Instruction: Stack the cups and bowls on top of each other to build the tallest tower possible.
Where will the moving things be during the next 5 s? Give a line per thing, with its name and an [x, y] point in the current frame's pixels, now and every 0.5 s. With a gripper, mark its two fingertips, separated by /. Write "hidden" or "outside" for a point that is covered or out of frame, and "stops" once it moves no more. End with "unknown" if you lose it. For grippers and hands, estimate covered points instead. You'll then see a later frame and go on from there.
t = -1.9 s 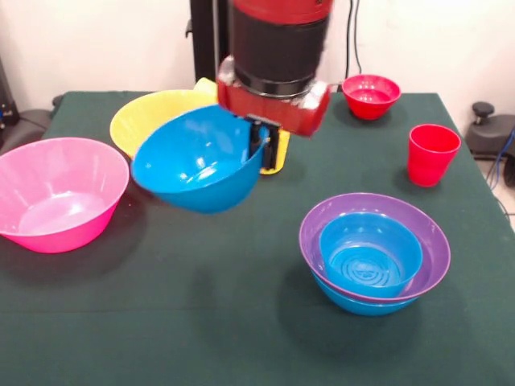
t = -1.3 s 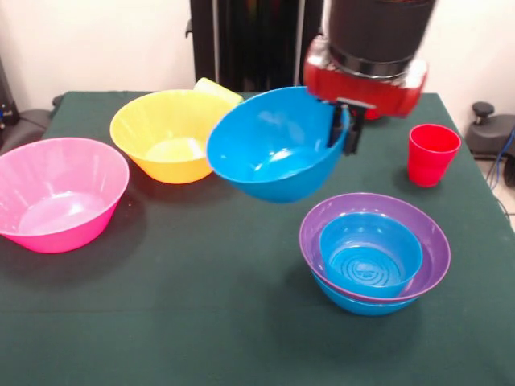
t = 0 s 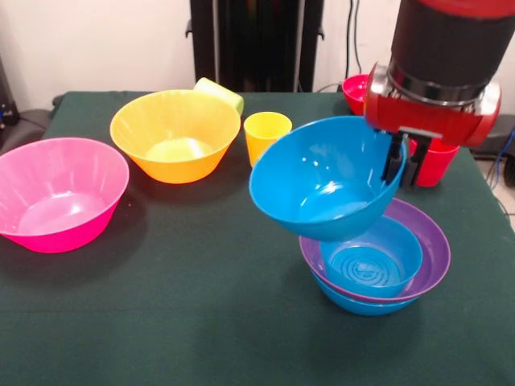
large blue bowl: [328, 178] [319, 195] [343, 193] [359, 196] [350, 203] [338, 205] [337, 206] [342, 207] [345, 211] [351, 214] [358, 216]
gripper: [401, 184]/[401, 184] [384, 206]/[384, 206] [407, 207]/[407, 207] [428, 208]/[428, 208] [419, 215]/[419, 215] [400, 221]/[400, 221] [400, 222]/[400, 222] [406, 225]/[406, 225] [406, 232]/[406, 232] [414, 235]/[414, 235] [423, 237]/[423, 237]

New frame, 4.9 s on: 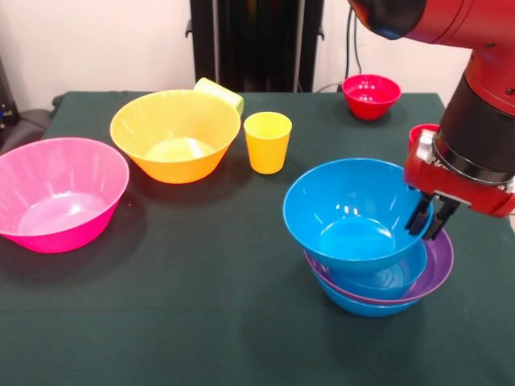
large blue bowl: [358, 216] [358, 216] [360, 217] [375, 222] [398, 232] [398, 232] [398, 232] [398, 232] [397, 233] [389, 236] [387, 236]
small blue bowl: [375, 258] [376, 258] [376, 258] [379, 259] [385, 262] [386, 264] [386, 264] [386, 264] [386, 264] [382, 264] [381, 265]
gripper: [421, 237]/[421, 237] [422, 237]/[422, 237] [422, 237]/[422, 237] [435, 246]/[435, 246] [461, 249]/[461, 249] [460, 253]/[460, 253] [474, 262]/[447, 249] [474, 267]/[438, 249] [452, 263]/[417, 244] [438, 238]/[399, 217] [464, 223]/[419, 202]

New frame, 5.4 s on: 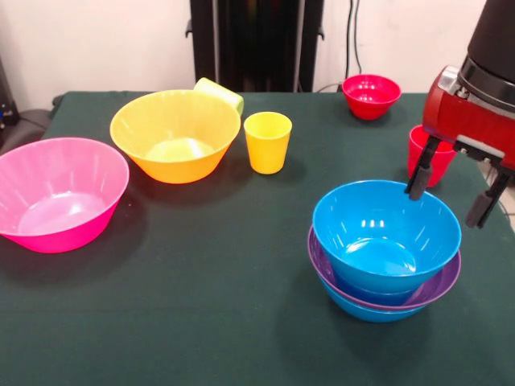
gripper: [467, 223]/[422, 201] [456, 195]/[412, 174] [416, 157]/[373, 136] [321, 139]/[285, 119] [250, 160]/[220, 141] [233, 168]/[207, 150] [242, 162]/[217, 146] [239, 156]/[213, 140] [223, 156]/[197, 140] [214, 160]/[189, 145] [214, 173]/[189, 159]

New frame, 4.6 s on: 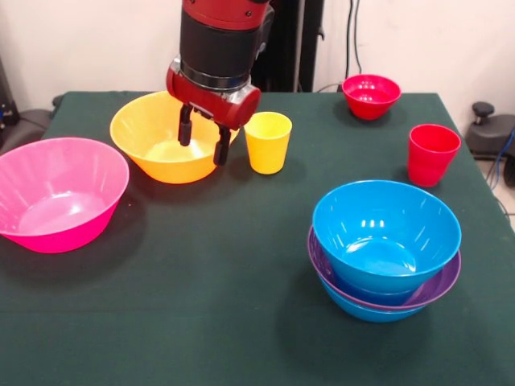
large orange bowl: [175, 136] [175, 136] [175, 136] [175, 136] [175, 136] [175, 136] [175, 136] [175, 136] [174, 134] [171, 129] [167, 124]
gripper: [214, 162]/[189, 147] [215, 176]/[190, 162] [214, 182]/[190, 168] [217, 178]/[193, 164] [216, 167]/[193, 154] [215, 161]/[191, 148] [219, 155]/[196, 142] [221, 151]/[199, 139] [223, 165]/[201, 153] [225, 171]/[204, 160] [223, 172]/[202, 161]

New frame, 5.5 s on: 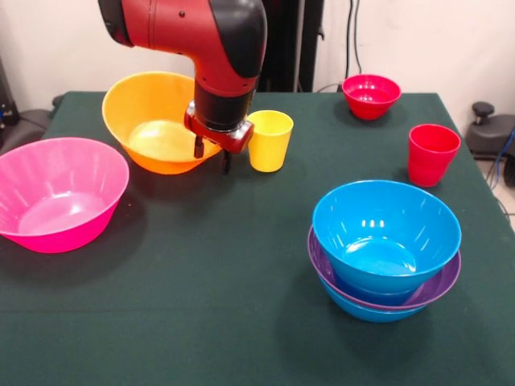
large orange bowl: [167, 123] [150, 124] [144, 124] [140, 124] [137, 122] [138, 106] [184, 71] [227, 72] [274, 88] [317, 130] [336, 158]
gripper: [219, 171]/[201, 162] [182, 157]/[181, 156] [175, 159]/[174, 159] [173, 158]/[173, 158] [178, 146]/[178, 146] [207, 115]/[207, 115] [249, 92]/[249, 92] [300, 93]/[300, 93] [355, 109]/[355, 109] [399, 150]/[399, 150] [410, 188]/[410, 188]

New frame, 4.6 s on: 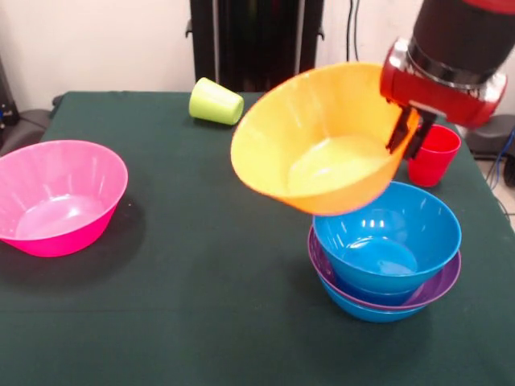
large blue bowl: [387, 236] [387, 236] [387, 236] [387, 235] [386, 234] [385, 232] [389, 240] [392, 248] [393, 253] stops
large orange bowl: [325, 138] [339, 161] [354, 166] [367, 169] [367, 177] [356, 186] [352, 193] [347, 210] [346, 204] [359, 170] [368, 142]
purple bowl: [384, 257] [384, 257] [384, 257] [384, 257] [384, 257] [384, 257] [387, 262] [390, 270] stops
small blue bowl: [381, 265] [381, 265] [381, 265] [381, 265] [381, 265] [381, 265] [382, 270] [384, 279] stops
medium blue bowl: [376, 276] [376, 276] [376, 276] [376, 276] [376, 276] [376, 276] [379, 281] [381, 289] stops
gripper: [399, 150]/[399, 150] [410, 188]/[410, 188] [424, 195]/[424, 195] [441, 198]/[441, 198] [440, 214]/[440, 214] [427, 222]/[427, 222] [418, 237]/[418, 237] [419, 253]/[419, 253] [424, 240]/[424, 240] [439, 197]/[439, 197] [456, 159]/[456, 159]

